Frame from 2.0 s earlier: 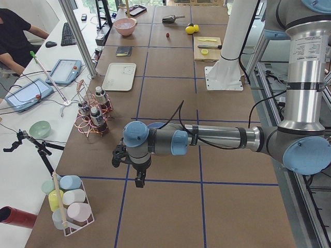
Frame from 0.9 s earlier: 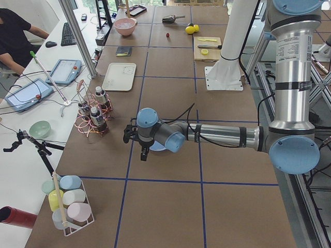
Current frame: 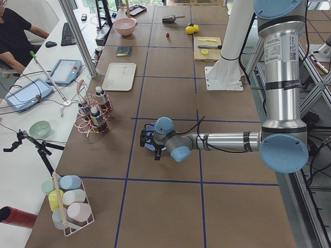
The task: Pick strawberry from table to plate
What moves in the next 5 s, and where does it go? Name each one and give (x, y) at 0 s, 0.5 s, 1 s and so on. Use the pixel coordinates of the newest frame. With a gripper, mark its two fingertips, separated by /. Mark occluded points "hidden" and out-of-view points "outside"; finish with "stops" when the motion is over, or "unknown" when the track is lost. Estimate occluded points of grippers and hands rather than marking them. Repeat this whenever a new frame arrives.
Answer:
blue plate: (159, 136) (159, 136) (159, 136) (159, 136) (159, 135) (156, 126) (147, 105) (141, 86) (153, 75) (159, 73) (162, 74)
robot's left gripper: (156, 158)/(158, 144) (156, 154)/(157, 145) (156, 153)/(157, 148) (156, 154)/(157, 149) (157, 151)/(157, 150) (155, 146)/(155, 145) (142, 120)/(142, 120) (145, 94)/(145, 93) (160, 81)/(160, 81) (168, 80)/(168, 79) (170, 83)/(169, 83)
robot's right gripper: (163, 3)/outside (164, 3)/outside (164, 3)/outside (163, 3)/outside (163, 2)/outside (162, 1)/outside (160, 1)/outside (159, 3)/outside (158, 6)/(158, 2) (157, 9)/(158, 5) (157, 9)/(158, 6)

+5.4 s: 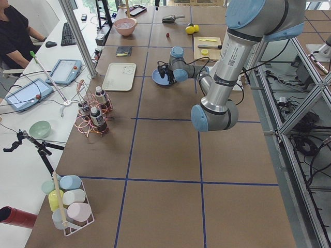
robot's left gripper: (170, 84)/(169, 81) (168, 81)/(164, 71) (166, 79)/(162, 69) (165, 79)/(161, 69) (165, 79)/(161, 69) (165, 80)/(161, 69) (165, 79)/(161, 69) (164, 79)/(161, 69) (164, 80)/(160, 69) (163, 80)/(159, 70) (154, 86)/(152, 75)
robot's right gripper: (157, 11)/(158, 7) (160, 16)/(161, 12) (164, 27)/(165, 22) (167, 34)/(168, 28) (167, 36)/(167, 31) (166, 38)/(166, 34) (167, 37)/(167, 33) (167, 37)/(168, 33) (167, 37)/(167, 34) (167, 36)/(167, 34) (163, 38)/(163, 36)

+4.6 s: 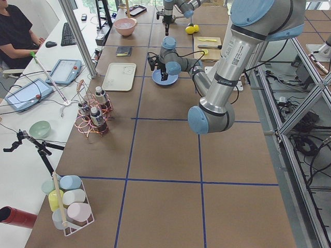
red strawberry: (167, 34) hidden hidden hidden (164, 74) stops
robot's left gripper: (162, 80)/(159, 70) (152, 87)/(151, 77) (143, 102)/(144, 92) (134, 116)/(138, 106) (131, 123)/(136, 112) (129, 125)/(134, 114) (128, 128)/(133, 117) (129, 140)/(135, 127) (131, 155)/(138, 141) (134, 164)/(141, 149) (134, 173)/(142, 157)
robot's right gripper: (166, 35)/(167, 34) (163, 39)/(163, 37) (164, 55)/(164, 53) (164, 69)/(165, 67) (164, 76)/(164, 74) (164, 77)/(165, 75) (162, 74)/(165, 69) (159, 52)/(162, 46) (157, 30)/(157, 24) (160, 11)/(159, 6) (167, 2)/outside

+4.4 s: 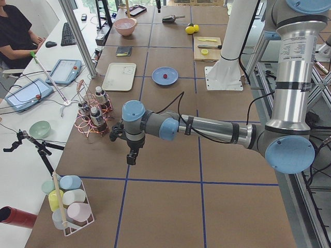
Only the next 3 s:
robot's left gripper: (134, 163)/(141, 148) (134, 171)/(141, 155) (135, 179)/(143, 162) (138, 181)/(145, 164) (142, 183)/(148, 166) stops
robot's right gripper: (159, 13)/(158, 8) (166, 2)/outside (170, 1)/outside (169, 2)/outside (166, 2)/outside stops

